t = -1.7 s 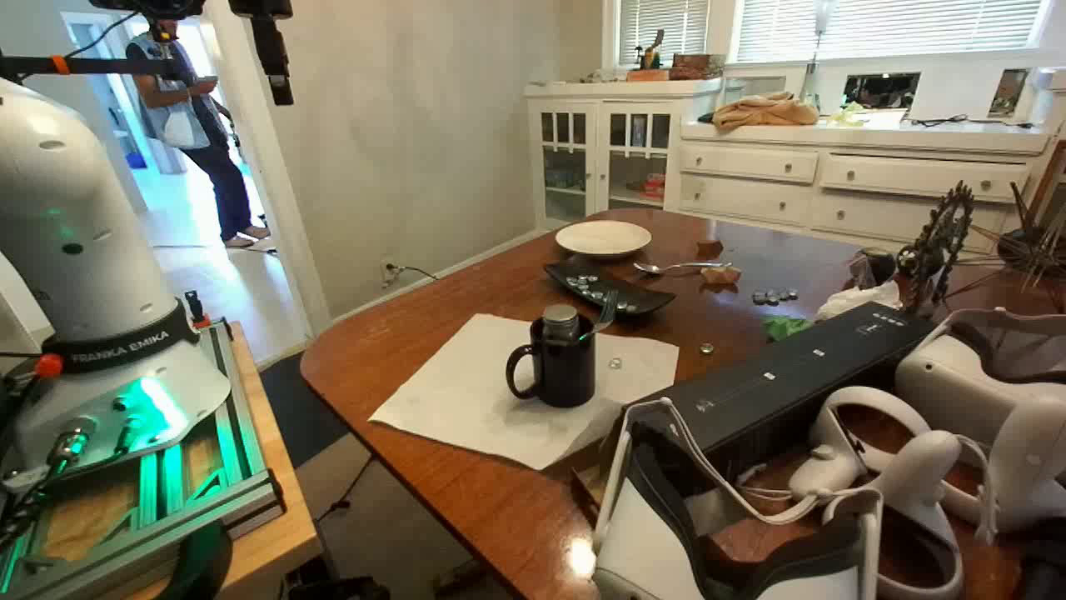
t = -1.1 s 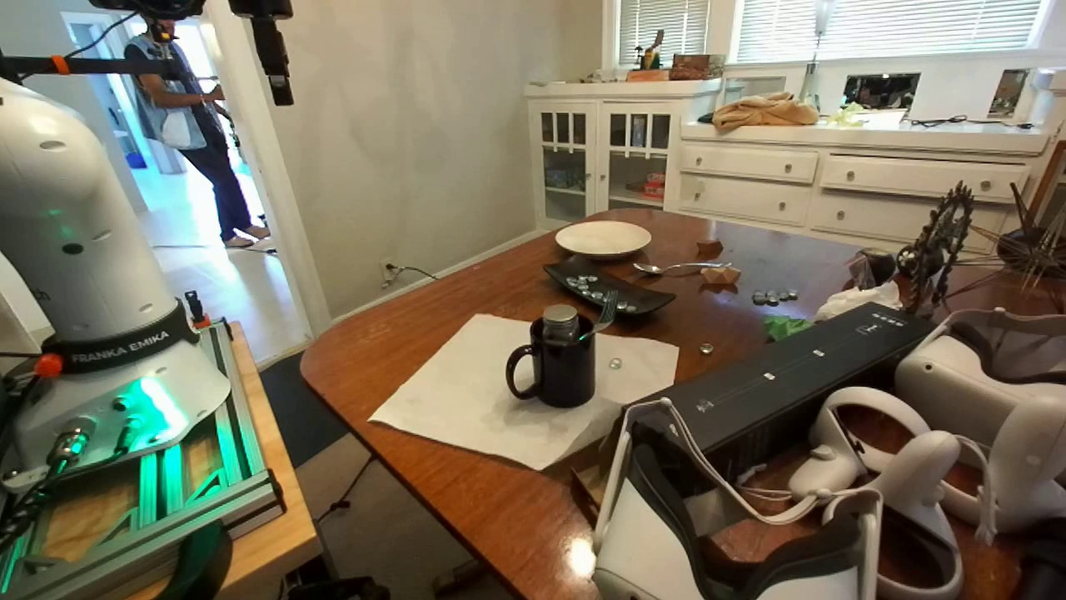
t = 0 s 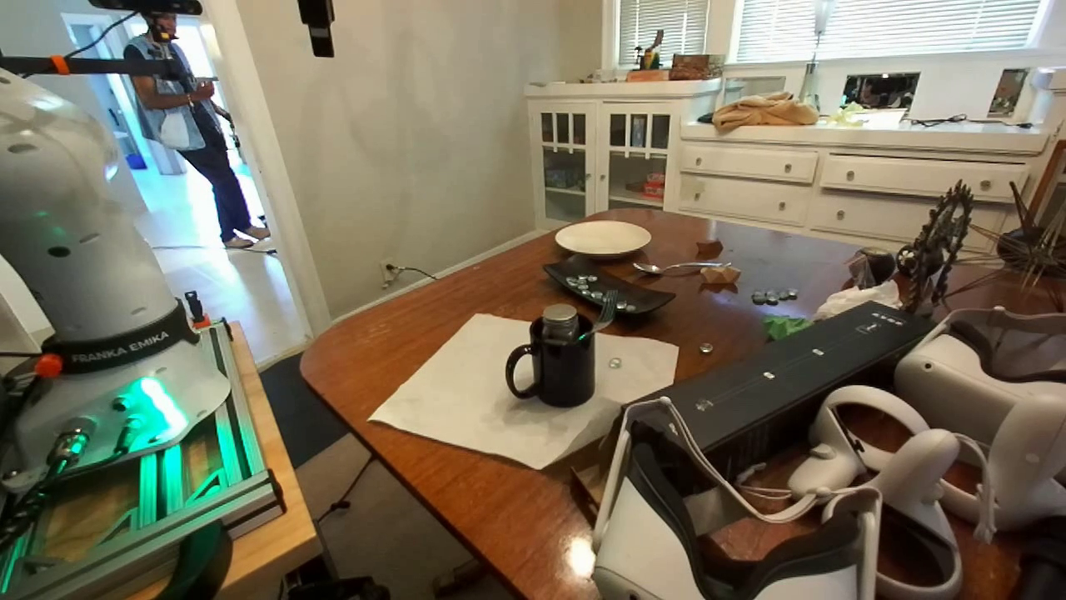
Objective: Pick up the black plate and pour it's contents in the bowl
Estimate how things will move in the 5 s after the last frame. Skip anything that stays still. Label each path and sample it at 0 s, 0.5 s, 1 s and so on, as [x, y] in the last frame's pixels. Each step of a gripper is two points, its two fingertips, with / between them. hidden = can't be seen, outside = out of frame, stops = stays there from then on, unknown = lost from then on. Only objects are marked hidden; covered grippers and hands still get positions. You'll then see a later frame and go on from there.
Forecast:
gripper: [327, 57]/[327, 24] [336, 53]/[338, 20] [400, 44]/[402, 8] [489, 42]/outside [545, 52]/[545, 1] [586, 84]/[588, 31] [587, 79]/[589, 26] [598, 91]/[593, 36] [653, 139]/[626, 91] [678, 199]/[649, 154] [685, 222]/[658, 173]

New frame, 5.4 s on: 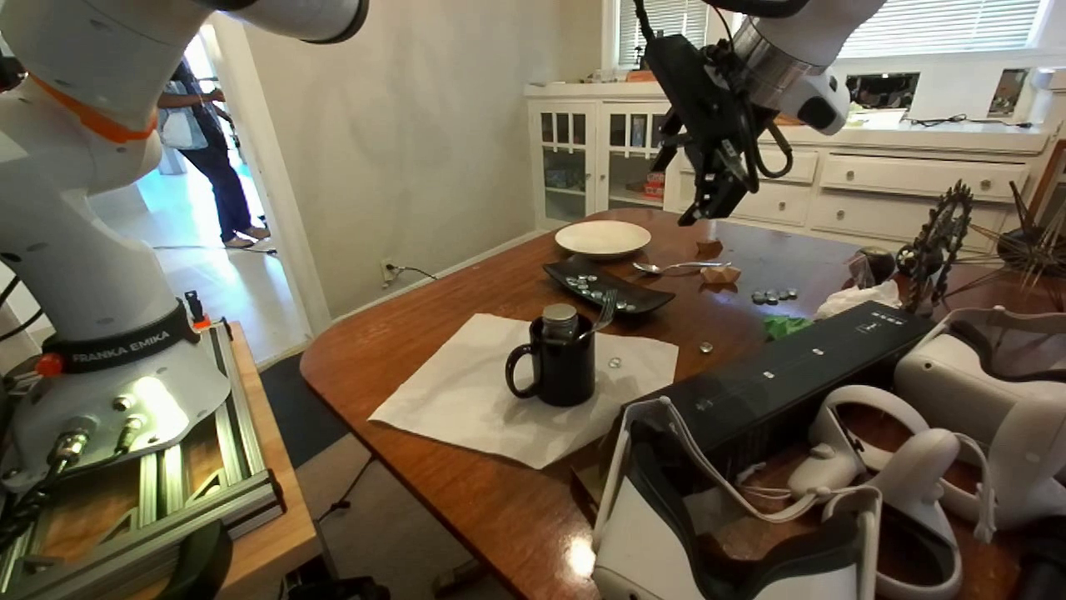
black rectangular plate: [608, 290] [608, 290] [608, 290] [608, 290] [608, 290] [608, 290] [608, 290] [608, 290] [603, 288] [596, 285] [580, 277]
pile of glass beads: [591, 288] [591, 288] [591, 288] [591, 288] [591, 288] [591, 288] [591, 288] [591, 288] [587, 287] [582, 285] [567, 277]
gripper: [682, 226]/[656, 177] [672, 268]/[648, 216] [672, 302]/[644, 249] [670, 306]/[641, 256] [669, 308]/[640, 259] [677, 313]/[643, 269] [663, 311]/[631, 269] [656, 318]/[626, 275] [652, 317]/[625, 278] [646, 312]/[621, 274] [627, 299]/[618, 283]

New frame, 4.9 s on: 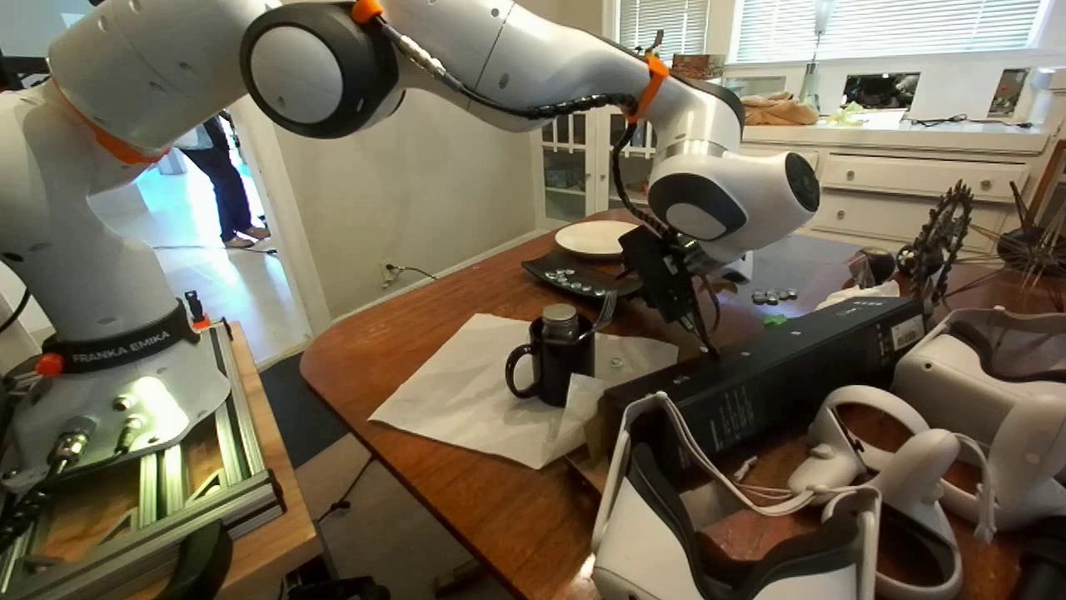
black rectangular plate: [581, 278] [572, 268] [570, 259] [581, 251] [581, 237] [581, 224] [578, 205] [581, 190] [589, 187] stops
pile of glass beads: [568, 278] [559, 268] [558, 261] [570, 252] [570, 239] [570, 226] [567, 206] [571, 191] [579, 187] stops
gripper: [629, 301]/[617, 281] [615, 288]/[613, 284] [610, 283]/[608, 279] [626, 267]/[624, 263] [620, 234]/[618, 230] [622, 236]/[620, 233] [622, 220]/[620, 217] [617, 204]/[616, 200] stops

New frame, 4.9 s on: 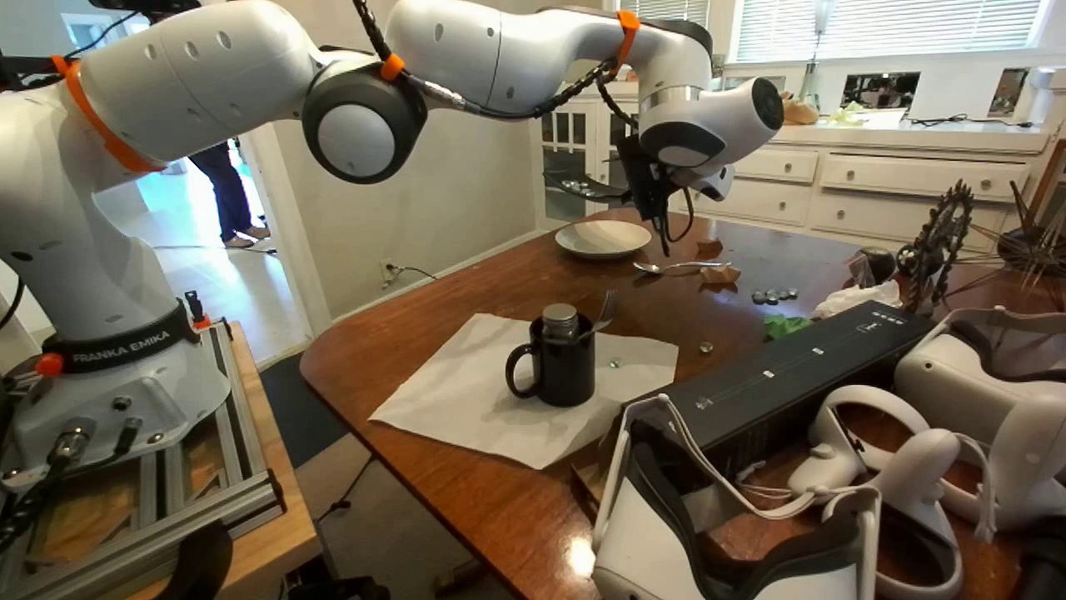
black rectangular plate: [591, 188] [598, 191] [605, 193] [614, 199] [624, 205] [633, 210] [632, 203] [630, 196] [615, 190] [608, 162] [638, 159]
pile of glass beads: [581, 188] [589, 190] [596, 192] [603, 202] [609, 213] [614, 224] [608, 234] [601, 243] stops
gripper: [624, 205]/[623, 202] [627, 210]/[626, 206] [642, 210]/[641, 206] [651, 223]/[649, 220] [666, 224]/[664, 221] [668, 205]/[666, 203] [666, 186]/[663, 185] [660, 164]/[657, 164] [639, 146]/[636, 147] [616, 115]/[613, 117] [653, 104]/[651, 105]

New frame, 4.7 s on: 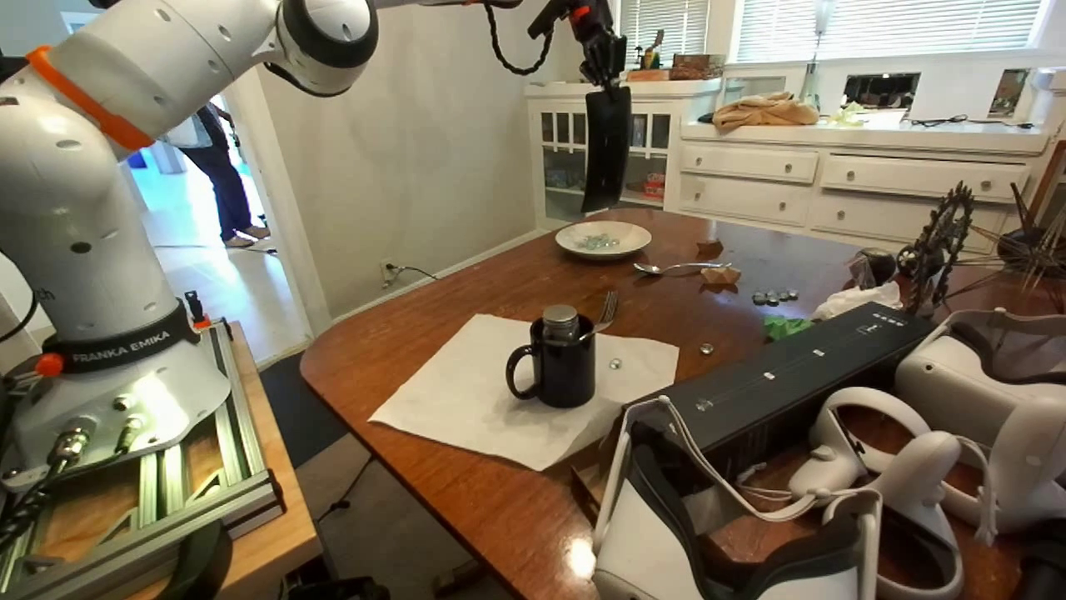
black rectangular plate: [606, 150] [655, 164] [703, 178] [725, 177] [684, 175] [643, 169] [647, 162] [658, 158] [660, 158] [662, 180] [666, 203]
gripper: [620, 99]/[617, 101] [676, 125]/[674, 125] [718, 163]/[716, 161] [732, 177]/[732, 174] [735, 189]/[734, 186] [702, 171]/[702, 168] [671, 183]/[671, 180] [688, 177]/[688, 174] [683, 184]/[683, 181] [686, 218]/[686, 214] [694, 224]/[694, 221]

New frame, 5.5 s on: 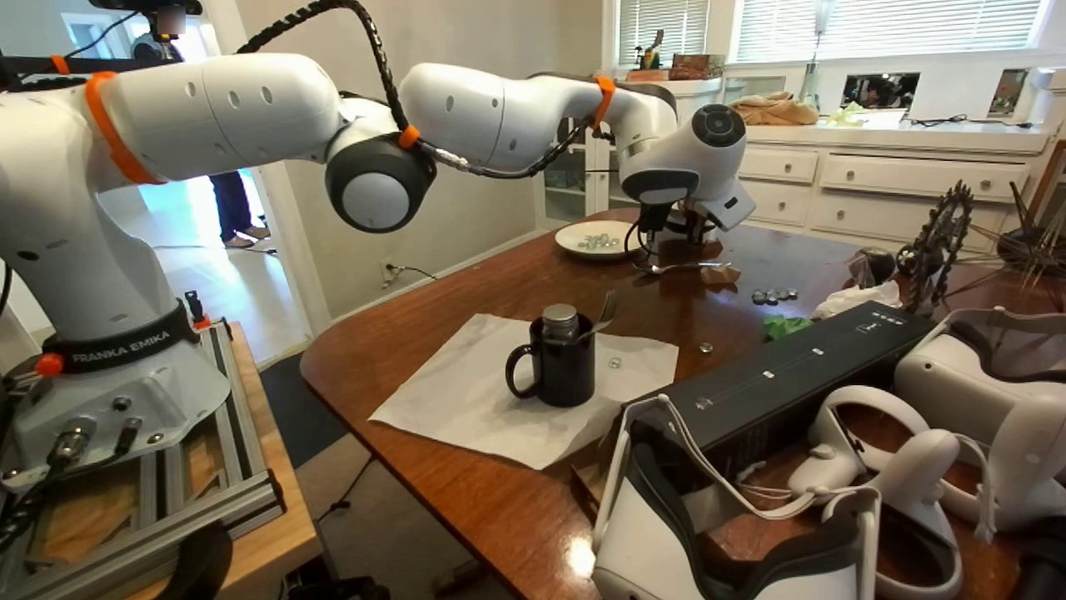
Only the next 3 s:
gripper: [690, 236]/[691, 232] [686, 239]/[686, 236] [682, 241]/[682, 238] [679, 245]/[680, 242] [677, 248]/[677, 245] [679, 253]/[681, 236] [698, 249]/[702, 211]

